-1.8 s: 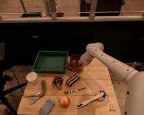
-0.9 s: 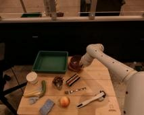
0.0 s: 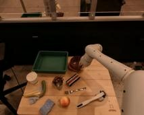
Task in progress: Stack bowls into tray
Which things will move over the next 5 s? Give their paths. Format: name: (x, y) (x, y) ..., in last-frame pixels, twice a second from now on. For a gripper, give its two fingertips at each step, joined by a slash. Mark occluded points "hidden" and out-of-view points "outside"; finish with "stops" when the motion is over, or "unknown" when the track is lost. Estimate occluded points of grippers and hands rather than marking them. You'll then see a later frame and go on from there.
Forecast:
robot's right gripper: (81, 70)/(78, 66) (84, 72)/(76, 63) (85, 72)/(76, 63) (85, 72)/(76, 63) (85, 73)/(76, 63) (85, 73)/(76, 64) (85, 73)/(76, 64) (85, 74)/(75, 65) (85, 74)/(75, 65) (85, 75)/(75, 66) (85, 76)/(75, 67)

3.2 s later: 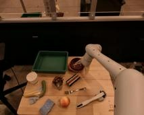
robot's right gripper: (85, 73)/(75, 64) (85, 74)/(75, 65) (85, 75)/(75, 66) (85, 76)/(75, 66) (85, 76)/(75, 67) (84, 77)/(76, 68) (82, 75)/(78, 71) (80, 73)/(79, 72) stops

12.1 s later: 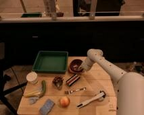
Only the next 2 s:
dark red translucent bowl: (77, 66) (77, 66) (76, 64) (75, 62) (74, 61)
pinkish brown bowl: (76, 67) (76, 67) (75, 66) (74, 64) (73, 63)
robot's right gripper: (81, 74)/(80, 73) (81, 74)/(80, 72) (80, 70)/(79, 69) (78, 68)/(77, 67) (78, 67)/(77, 66)

